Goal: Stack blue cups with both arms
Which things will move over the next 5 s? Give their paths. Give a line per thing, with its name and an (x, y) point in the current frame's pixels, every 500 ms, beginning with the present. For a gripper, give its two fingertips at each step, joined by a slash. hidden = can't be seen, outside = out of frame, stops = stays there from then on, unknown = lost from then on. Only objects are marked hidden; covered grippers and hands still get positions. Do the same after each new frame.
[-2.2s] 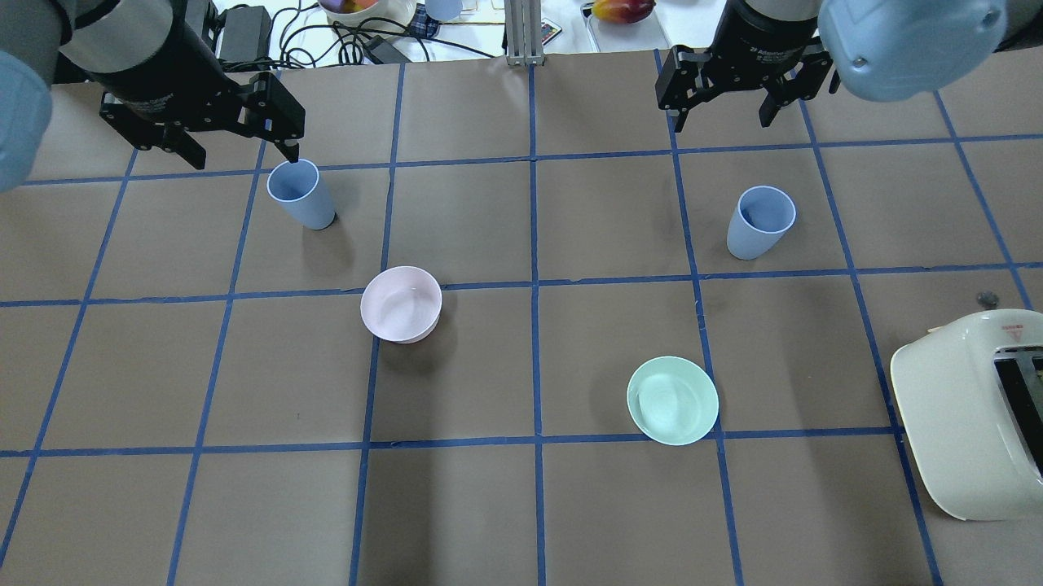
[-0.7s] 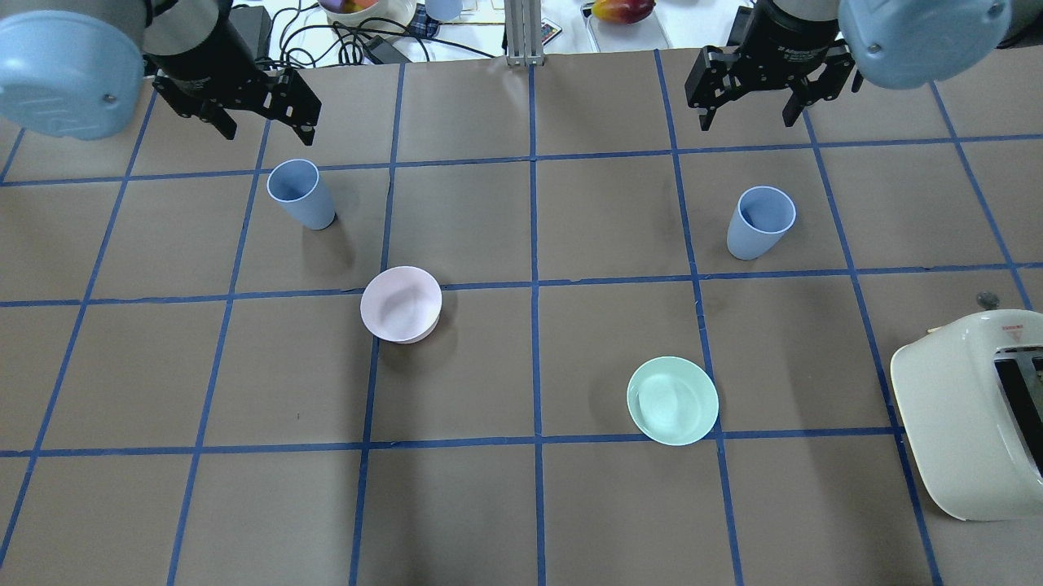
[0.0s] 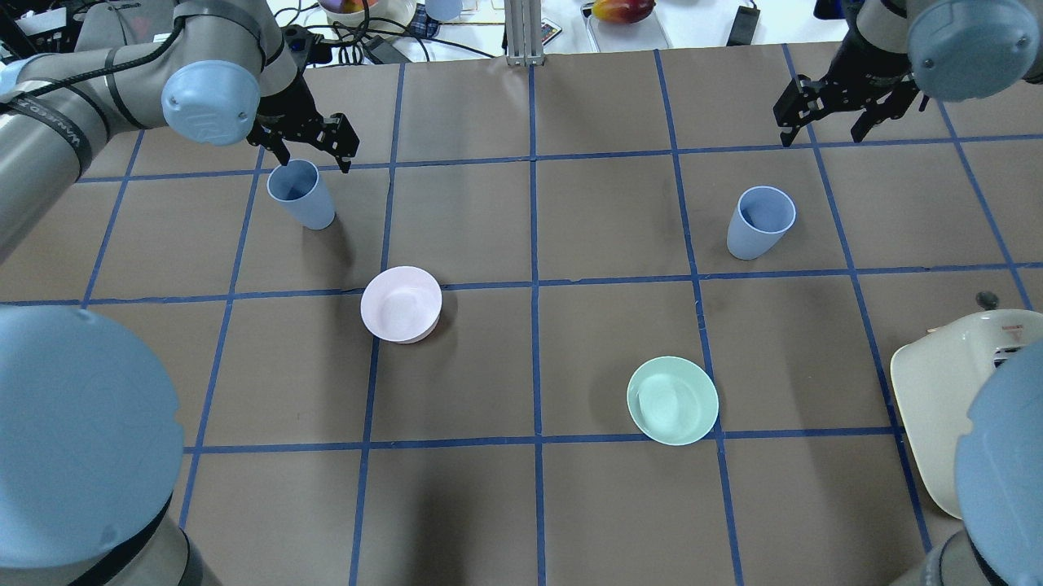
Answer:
blue cup: (302, 194) (302, 194) (310, 190) (386, 166) (476, 206) (524, 249) (535, 256) stops
blue cup: (759, 221) (759, 221) (759, 221) (759, 221) (759, 221) (759, 221) (759, 219) (765, 208) (706, 203) (631, 202) (568, 205)
robot's left gripper: (289, 160)/(344, 166) (304, 188)/(343, 192) (327, 185)/(330, 185) (406, 151)/(410, 152) (512, 194)/(515, 195) (548, 250)/(551, 251) (558, 258)/(563, 259) (513, 216)/(564, 222) (401, 146)/(478, 149) (271, 177)/(359, 178) (273, 147)/(354, 147)
robot's right gripper: (786, 141)/(851, 137) (774, 182)/(834, 179) (772, 200)/(832, 198) (767, 215)/(819, 214) (773, 218)/(798, 218) (782, 215)/(794, 215) (786, 210)/(792, 210) (793, 199)/(796, 199) (760, 184)/(764, 185) (660, 200)/(663, 201) (601, 199)/(605, 200)

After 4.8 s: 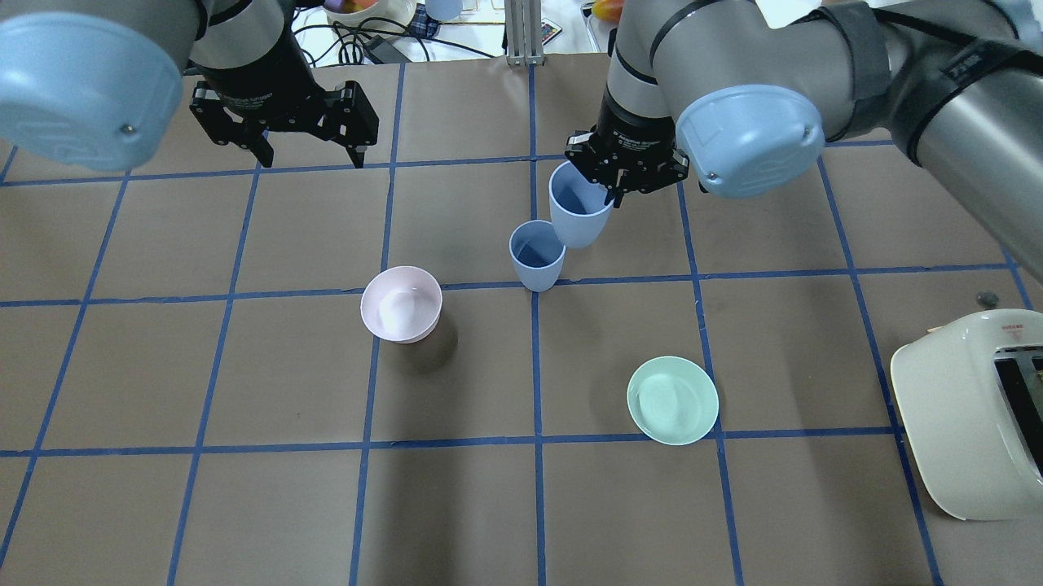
blue cup: (579, 203) (552, 208) (541, 213) (539, 216) (539, 234) stops
robot's left gripper: (274, 161)/(357, 161) (258, 142)/(338, 139) (228, 183)/(312, 174) (226, 192)/(310, 181) stops
robot's right gripper: (612, 201)/(615, 202) (582, 205)/(585, 206) (571, 211)/(574, 212) (569, 214)/(572, 215) (565, 218)/(575, 220) (551, 202)/(593, 214) (634, 151)/(705, 156) (745, 169)/(829, 161) (756, 169)/(842, 161) (751, 158)/(836, 152) (746, 153)/(832, 151)

